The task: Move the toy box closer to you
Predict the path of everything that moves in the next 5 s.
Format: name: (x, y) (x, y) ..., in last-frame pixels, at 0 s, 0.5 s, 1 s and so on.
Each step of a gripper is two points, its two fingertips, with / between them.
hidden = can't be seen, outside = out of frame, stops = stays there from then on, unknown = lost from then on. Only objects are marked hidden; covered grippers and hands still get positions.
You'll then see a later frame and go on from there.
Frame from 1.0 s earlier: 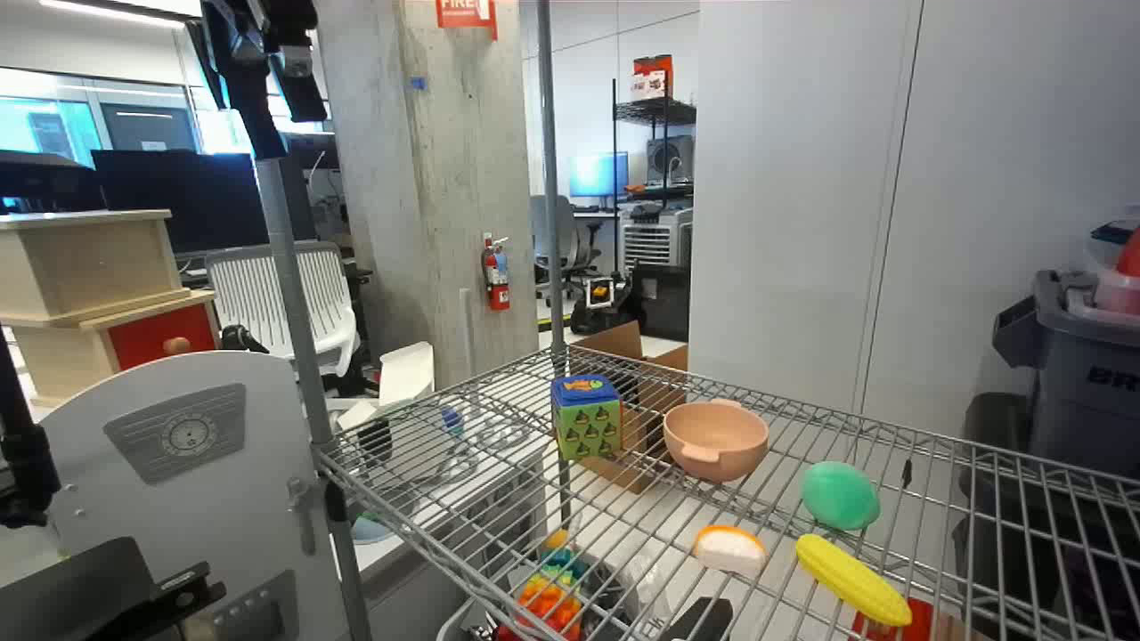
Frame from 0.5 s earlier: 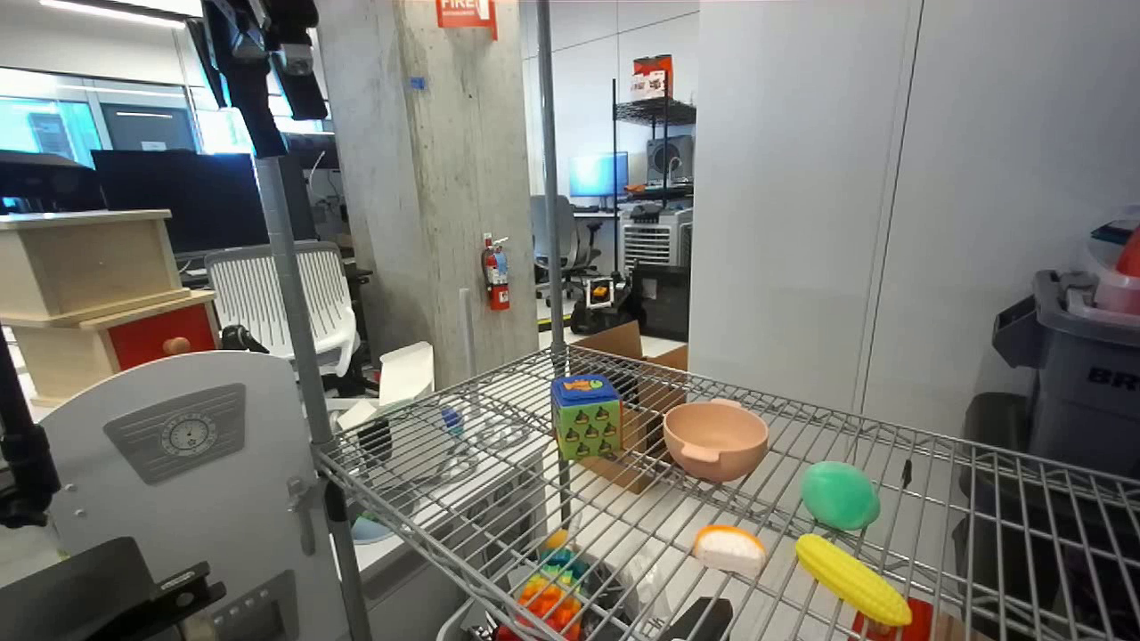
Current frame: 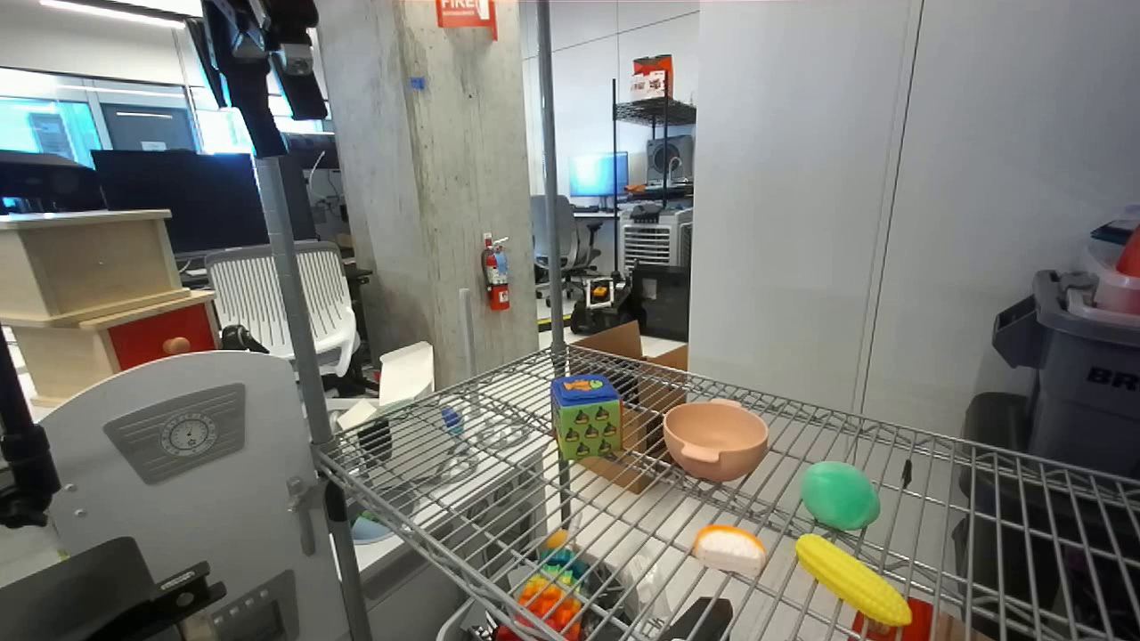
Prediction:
colorful toy cube: (586, 417) (586, 417) (586, 417) (586, 417) (586, 417) (586, 415) (607, 403) (628, 398) stops
gripper: (315, 115)/(279, 153) (315, 117)/(279, 154) (403, 202)/(368, 201) (528, 330)/(500, 295) (590, 379)/(567, 340) (568, 419)/(551, 383) (587, 421)/(575, 398) (594, 410)/(592, 406) (585, 393)/(581, 387) (614, 340)/(601, 320) (683, 365)/(670, 338)

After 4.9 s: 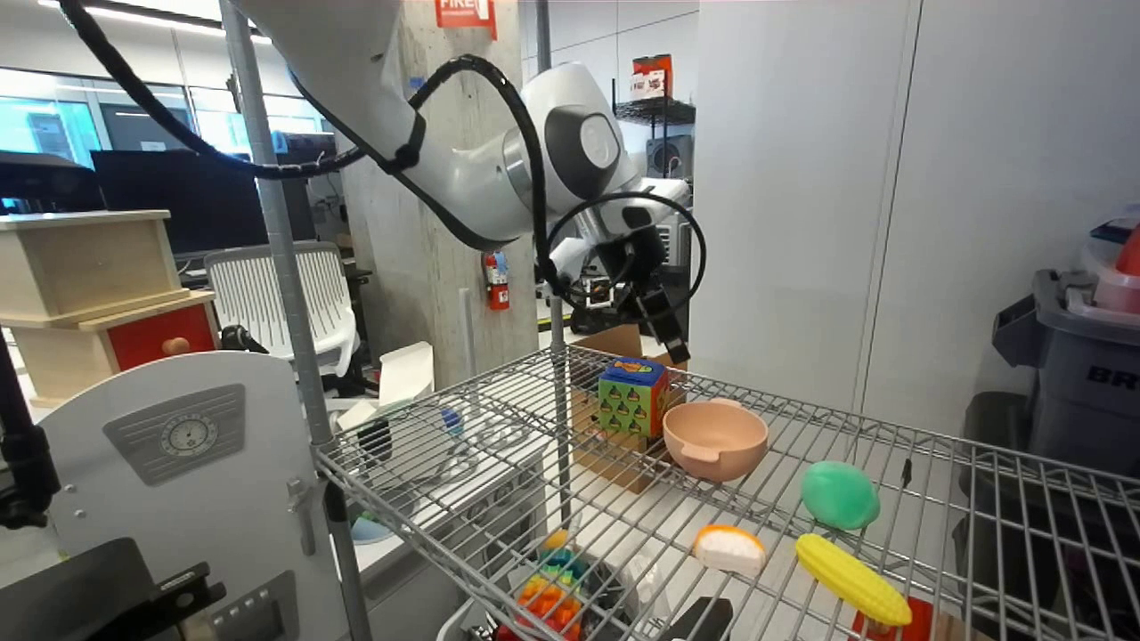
colorful toy cube: (632, 397) (624, 399) (608, 394) (607, 392) (601, 394) (599, 395) (587, 406) (562, 427) (538, 448) (518, 461) (534, 452)
gripper: (681, 355)/(667, 327) (669, 411)/(661, 389) (644, 409)/(638, 391) (629, 367)/(622, 345) (582, 394)/(581, 371) (583, 399)/(584, 386) (592, 400)/(592, 400) (561, 419)/(561, 419) (526, 440)/(526, 440) (500, 450)/(500, 450) (536, 432)/(526, 434)

